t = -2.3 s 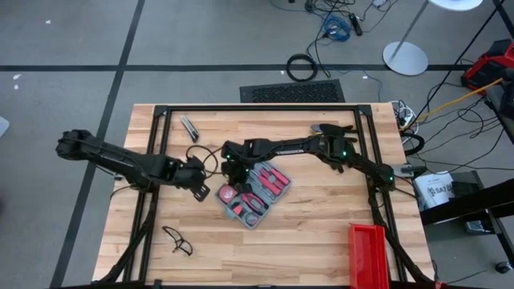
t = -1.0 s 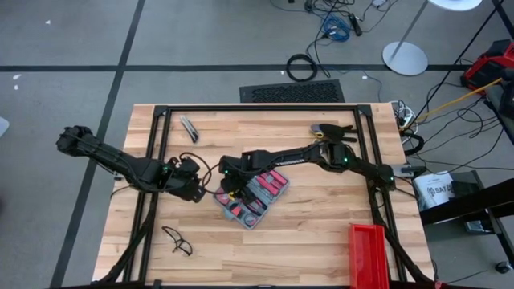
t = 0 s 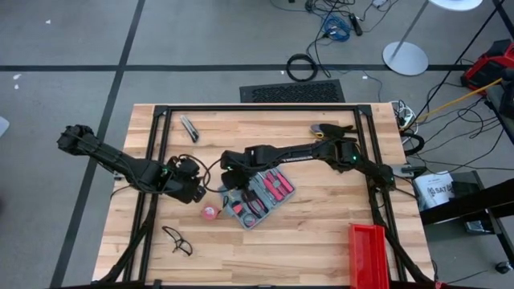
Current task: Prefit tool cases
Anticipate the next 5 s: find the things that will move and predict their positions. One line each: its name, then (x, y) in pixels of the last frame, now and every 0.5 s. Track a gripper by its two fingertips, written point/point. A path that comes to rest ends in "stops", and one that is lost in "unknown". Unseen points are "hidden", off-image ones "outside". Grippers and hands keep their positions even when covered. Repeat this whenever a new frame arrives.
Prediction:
pink tape measure: (210, 213) (210, 213) (210, 213) (210, 213) hidden hidden hidden hidden (206, 229) (206, 225) (209, 222)
robot's left gripper: (200, 173)/(203, 177) (190, 201)/(192, 206) (193, 222)/(196, 226) (201, 215)/(204, 219) (197, 201)/(200, 205) (216, 192)/(219, 197) (216, 197)/(220, 202) (213, 218)/(215, 223) (198, 239)/(200, 244) (194, 215)/(197, 220) (200, 221)/(202, 226)
robot's right gripper: (232, 188)/(232, 188) (231, 188)/(230, 186) (263, 179)/(263, 179) (274, 162)/(274, 162) (276, 165)/(276, 165) (276, 166)/(276, 166) (275, 166)/(275, 166) (274, 167)/(274, 167) (274, 171)/(274, 171) stops

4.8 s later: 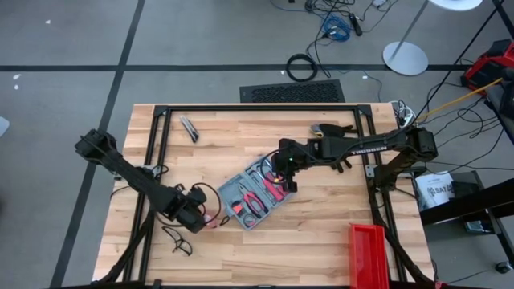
robot's left gripper: (196, 206)/(199, 211) (199, 224)/(201, 229) (197, 205)/(200, 210) (205, 178)/(209, 183) (196, 154)/(201, 158) (186, 199)/(186, 199) (187, 216)/(187, 217) (181, 196)/(182, 196) (184, 195)/(184, 195) (187, 198)/(187, 198) (191, 190)/(191, 190)
robot's right gripper: (272, 171)/(272, 171) (271, 173)/(271, 173) (270, 175)/(270, 175) (258, 174)/(258, 174) (221, 189)/(219, 182) (229, 200)/(224, 194) (217, 228)/(212, 222) (219, 237)/(215, 231) (207, 219)/(204, 212) (233, 216)/(229, 210) (219, 226)/(216, 219)

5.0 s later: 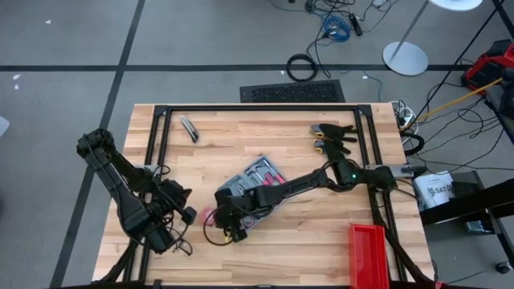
pink tape measure: (209, 217) (207, 217) (207, 216) (211, 212) (218, 194) hidden hidden hidden hidden hidden hidden
robot's right gripper: (219, 226)/(216, 219) (218, 230)/(217, 223) (215, 228)/(215, 227) (212, 217)/(212, 217) (212, 194)/(212, 194) (223, 175)/(223, 175) (231, 181)/(231, 181) (230, 197)/(230, 197) (222, 197)/(222, 197) (224, 199)/(224, 199) (224, 196)/(223, 190)

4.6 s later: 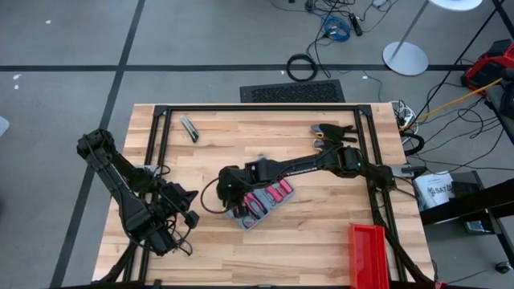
robot's left gripper: (198, 192)/(198, 192) (198, 192)/(198, 192) (198, 192)/(199, 193) (199, 194)/(199, 194) (196, 198)/(196, 199) (211, 205)/(212, 205) stops
robot's right gripper: (224, 200)/(224, 199) (226, 192)/(225, 187) (229, 193)/(229, 193) (263, 164)/(263, 164) (293, 164)/(293, 164) (284, 175)/(284, 175) (276, 175)/(276, 175) (269, 190)/(269, 190) (269, 184)/(269, 184) (270, 189)/(270, 189) (275, 190)/(275, 190)

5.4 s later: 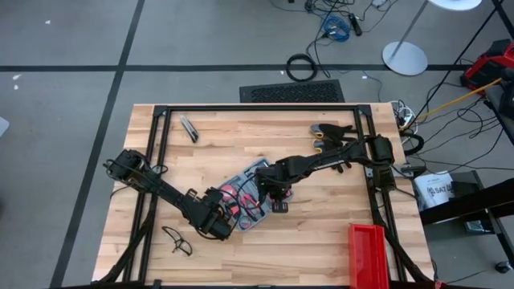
grey tool case with pink tools: (255, 193) (255, 193) (247, 195) stops
robot's left gripper: (212, 202)/(212, 202) (213, 202)/(214, 203) (214, 204)/(214, 204) (214, 204)/(214, 204) (215, 206)/(215, 207) (221, 189)/(221, 189) (222, 180)/(222, 181) (222, 181)/(222, 181) (220, 182)/(220, 182) (210, 182)/(210, 182) (198, 177)/(198, 178)
robot's right gripper: (274, 198)/(274, 198) (275, 199)/(275, 199) (270, 202)/(270, 202) (268, 202)/(268, 202) (263, 192)/(263, 192) (259, 180)/(259, 180) (265, 188)/(265, 188) (263, 190)/(263, 190) (263, 189)/(263, 189) (277, 160)/(277, 160) (283, 149)/(283, 149)

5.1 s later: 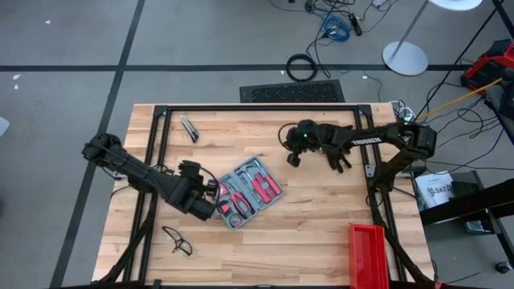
robot's left gripper: (198, 174)/(198, 174) (191, 186)/(192, 186) (204, 202)/(205, 202) (210, 205)/(210, 205) (213, 203)/(213, 203) (214, 197)/(215, 197) (216, 197)/(216, 197) (216, 196)/(216, 196) (217, 195)/(217, 195) stops
robot's right gripper: (283, 145)/(283, 145) (279, 155)/(279, 155) (277, 165)/(277, 165) (278, 169)/(278, 169) (277, 173)/(277, 173) (272, 182)/(272, 182) (272, 182)/(272, 182) (272, 182)/(272, 182) stops

